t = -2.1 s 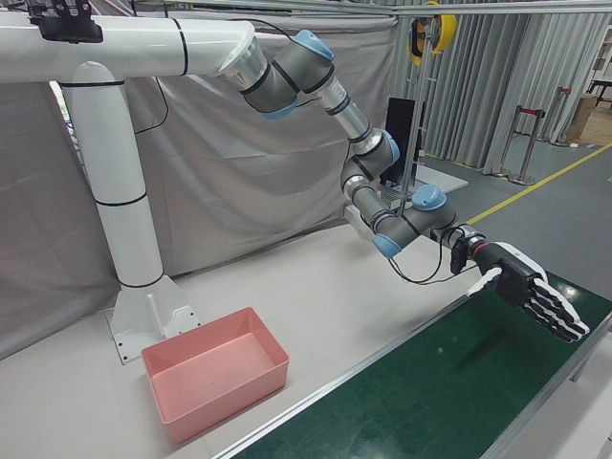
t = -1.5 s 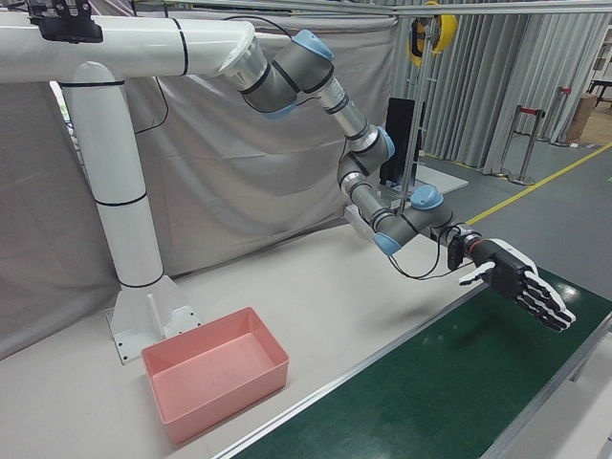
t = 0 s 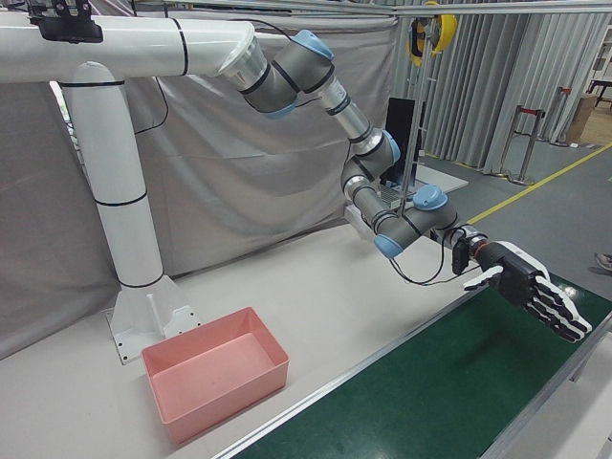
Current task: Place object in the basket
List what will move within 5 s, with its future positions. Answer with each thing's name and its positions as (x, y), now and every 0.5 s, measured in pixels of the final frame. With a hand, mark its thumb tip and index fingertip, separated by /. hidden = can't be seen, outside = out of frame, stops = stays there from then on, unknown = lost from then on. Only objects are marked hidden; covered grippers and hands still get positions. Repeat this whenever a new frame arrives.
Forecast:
plastic bottle with yellow cap: hidden hidden hidden hidden hidden hidden hidden hidden (257, 457) (281, 456) (309, 455)
five-fingered robot hand: (465, 287)/(590, 328) (465, 287)/(591, 328) (465, 287)/(592, 328) (465, 287)/(593, 329) (465, 288)/(595, 330) (464, 288)/(596, 331) (460, 290)/(593, 336) (446, 297)/(580, 350) (433, 304)/(566, 364) (422, 311)/(559, 378) (412, 318)/(552, 392)

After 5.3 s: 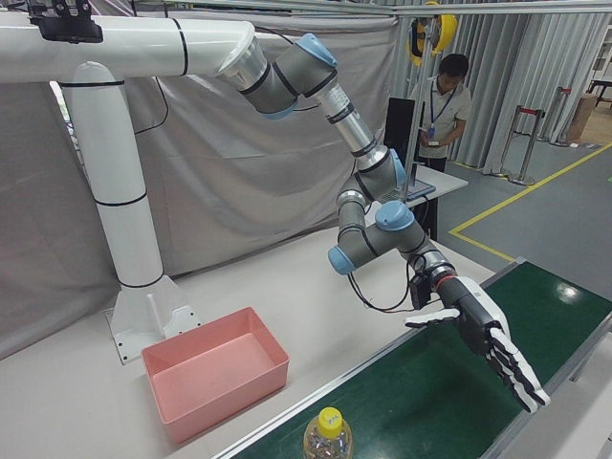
plastic bottle with yellow cap: (327, 453) (348, 441) (370, 429) (391, 416) (408, 396) (414, 372) (421, 347) (385, 324) (339, 305) (289, 312) (239, 319)
five-fingered robot hand: (405, 322)/(548, 402) (392, 331)/(525, 417) (378, 340)/(503, 433) (366, 348)/(482, 446) (364, 352)/(466, 442) (381, 345)/(445, 402) (398, 339)/(425, 361) (362, 317)/(377, 335) (314, 295)/(324, 313) (268, 298)/(273, 321) (222, 301)/(222, 330)

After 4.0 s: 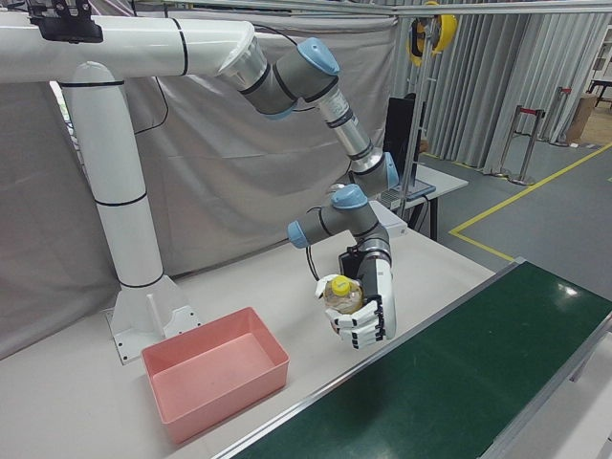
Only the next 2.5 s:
plastic bottle with yellow cap: (343, 304) (293, 311) (243, 319) (215, 327) (207, 335) (202, 341)
five-fingered robot hand: (318, 295)/(328, 313) (272, 298)/(277, 321) (226, 301)/(226, 329) (198, 297)/(189, 337) (187, 286)/(165, 345) (179, 279)/(148, 351)

